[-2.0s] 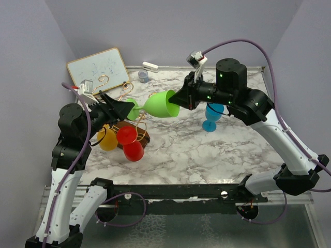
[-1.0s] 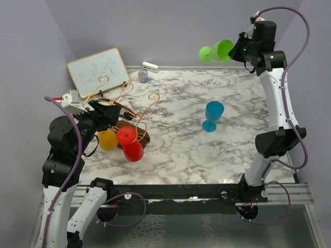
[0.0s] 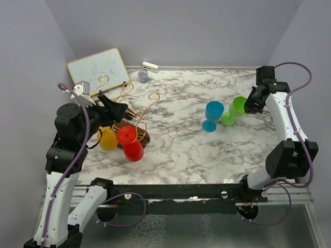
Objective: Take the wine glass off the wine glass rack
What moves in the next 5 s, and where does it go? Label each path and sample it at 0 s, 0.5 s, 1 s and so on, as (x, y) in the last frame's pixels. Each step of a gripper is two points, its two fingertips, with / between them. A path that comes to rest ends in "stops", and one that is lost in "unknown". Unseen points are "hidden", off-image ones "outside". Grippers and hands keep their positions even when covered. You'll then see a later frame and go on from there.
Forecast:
green wine glass: (235, 110) (231, 113) (229, 115) stops
robot's left gripper: (115, 107)/(127, 104) (116, 110)/(127, 108) (116, 112)/(127, 109) (116, 112)/(127, 110) (116, 113)/(127, 111) (117, 111)/(128, 108) (103, 82)/(115, 77) (111, 59)/(121, 55) (77, 53)/(86, 45) (84, 94)/(90, 87) (99, 120)/(104, 113)
robot's right gripper: (247, 112)/(248, 112) (245, 114)/(246, 114) (240, 116)/(241, 116) (240, 116)/(241, 117) (237, 112)/(244, 115) (220, 94)/(228, 96) (193, 99)/(200, 98) (191, 97)/(197, 94) (190, 99)/(197, 95) (186, 102)/(191, 98) (185, 102)/(191, 98)

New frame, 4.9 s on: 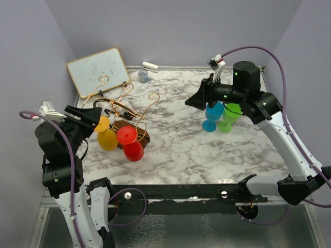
yellow wine glass: (104, 134) (104, 134) (104, 134) (104, 134) (104, 134) (104, 134) (104, 134) (104, 134) (104, 134) (104, 133) (95, 137)
robot's left gripper: (95, 114)/(100, 107) (100, 128)/(105, 122) (106, 87)/(113, 82) (75, 52)/(80, 44) (77, 85)/(81, 79) (86, 106)/(89, 99) (87, 118)/(90, 111) (89, 125)/(93, 118) (91, 131)/(95, 124) (93, 131)/(95, 126) (91, 125)/(91, 124)

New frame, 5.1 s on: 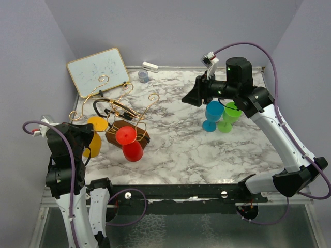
yellow wine glass: (94, 138) (98, 139) (101, 139) (101, 130) (93, 107) (101, 57) (145, 46) (169, 67) (181, 79) (195, 80) (208, 71)
robot's left gripper: (90, 124)/(90, 124) (93, 126)/(93, 126) (97, 128)/(97, 128) (95, 120)/(95, 120) (85, 96)/(85, 96) (85, 57)/(85, 57) (138, 36)/(138, 36) (170, 65)/(170, 65) (175, 80)/(175, 80) (176, 79)/(179, 82) (163, 83)/(169, 81)
robot's right gripper: (182, 100)/(187, 95) (182, 100)/(187, 95) (182, 99)/(187, 95) (182, 99)/(187, 95) (182, 99)/(187, 95) (180, 96)/(185, 92) (183, 99)/(187, 93) (182, 101)/(185, 95) (181, 99)/(184, 92) (182, 96)/(182, 95) (193, 89)/(194, 88)

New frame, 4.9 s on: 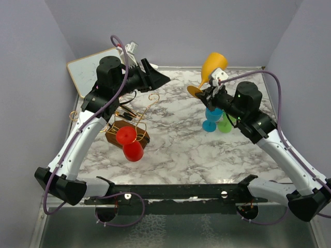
yellow wine glass: (210, 72) (191, 65) (192, 67) (190, 71) (187, 73) (181, 79) (160, 77) (162, 82) (173, 87) (179, 88) (181, 87)
robot's left gripper: (162, 80)/(169, 78) (162, 93)/(167, 87) (159, 93)/(163, 87) (164, 92)/(166, 86) (171, 93)/(171, 91) (167, 91)/(167, 91) (137, 82)/(137, 82) (127, 87)/(127, 87) (148, 88)/(148, 88) (153, 86)/(153, 86) (157, 86)/(157, 86)
robot's right gripper: (195, 93)/(196, 91) (176, 85)/(176, 84) (180, 93)/(181, 91) (181, 91)/(182, 90) (174, 94)/(175, 93) (177, 102)/(184, 93) (193, 101)/(200, 94) (202, 63)/(204, 63) (195, 72)/(199, 68) (194, 81)/(198, 77) (195, 80)/(196, 79)

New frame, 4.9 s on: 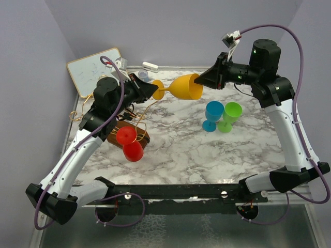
yellow wine glass: (181, 87) (181, 86) (180, 84) (180, 80) (201, 61) (211, 83) (210, 94) stops
robot's left gripper: (157, 86)/(157, 86) (157, 86)/(157, 86) (155, 85)/(159, 84) (136, 86)/(146, 82) (124, 90)/(135, 86) (123, 91)/(134, 88) (121, 95)/(132, 92) (114, 105)/(125, 102) (112, 117)/(123, 113) (113, 129)/(122, 123) (112, 136)/(120, 130)
robot's right gripper: (195, 80)/(196, 79) (193, 81)/(195, 79) (192, 80)/(192, 80) (191, 74)/(191, 73) (209, 59)/(210, 59) (228, 76)/(229, 76) (222, 94)/(223, 94) (218, 93)/(220, 93) (214, 92)/(219, 93) (216, 75)/(225, 76) (216, 75)/(225, 75)

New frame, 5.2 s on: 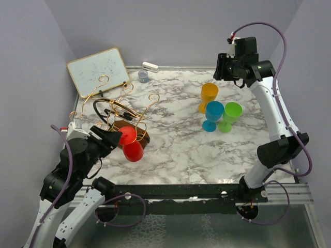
red wine glass: (130, 144) (130, 144) (125, 145) (124, 146) (123, 147) (124, 147) (125, 144) (126, 143) (126, 143) (129, 146) (131, 143)
robot's left gripper: (114, 138)/(121, 132) (118, 138)/(122, 133) (120, 133)/(120, 132) (119, 136)/(119, 135) (118, 137)/(118, 137) (117, 137)/(117, 137) (118, 135)/(118, 134) (120, 134)/(120, 133) (120, 134)/(120, 134) (123, 136)/(123, 136) (126, 133)/(126, 133)

